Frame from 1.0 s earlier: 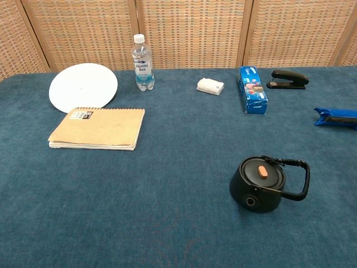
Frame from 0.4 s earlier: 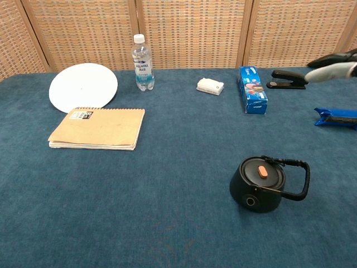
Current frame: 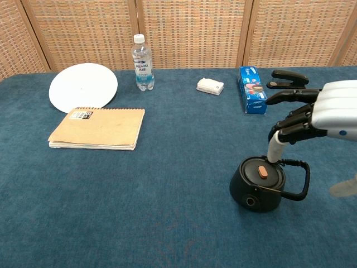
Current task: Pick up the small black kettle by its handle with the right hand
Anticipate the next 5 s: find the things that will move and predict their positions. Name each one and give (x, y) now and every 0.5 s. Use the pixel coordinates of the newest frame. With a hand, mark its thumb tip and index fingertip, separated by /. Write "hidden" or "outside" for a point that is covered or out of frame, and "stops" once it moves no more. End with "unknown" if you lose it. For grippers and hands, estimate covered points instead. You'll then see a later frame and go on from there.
five-fingered robot hand: (331, 192)/(272, 160) (315, 195)/(266, 174) (322, 200)/(277, 181) (327, 205)/(286, 188) (332, 208)/(294, 192) (331, 211)/(300, 196) (327, 209)/(304, 194) (323, 206)/(310, 194) (318, 207)/(320, 192) (310, 212)/(317, 185) (294, 214)/(307, 172)

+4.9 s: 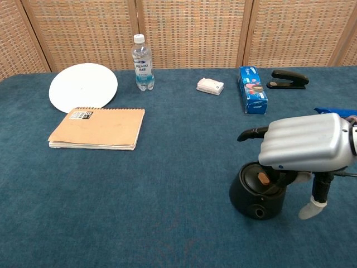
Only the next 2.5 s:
small black kettle: (260, 188) (263, 193) (268, 172) (267, 154) (265, 147) (268, 135)
five-fingered robot hand: (300, 216)/(310, 175) (271, 207)/(295, 160) (255, 186)/(288, 146) (238, 151)/(282, 123) (243, 122)/(281, 114) (243, 110)/(281, 107)

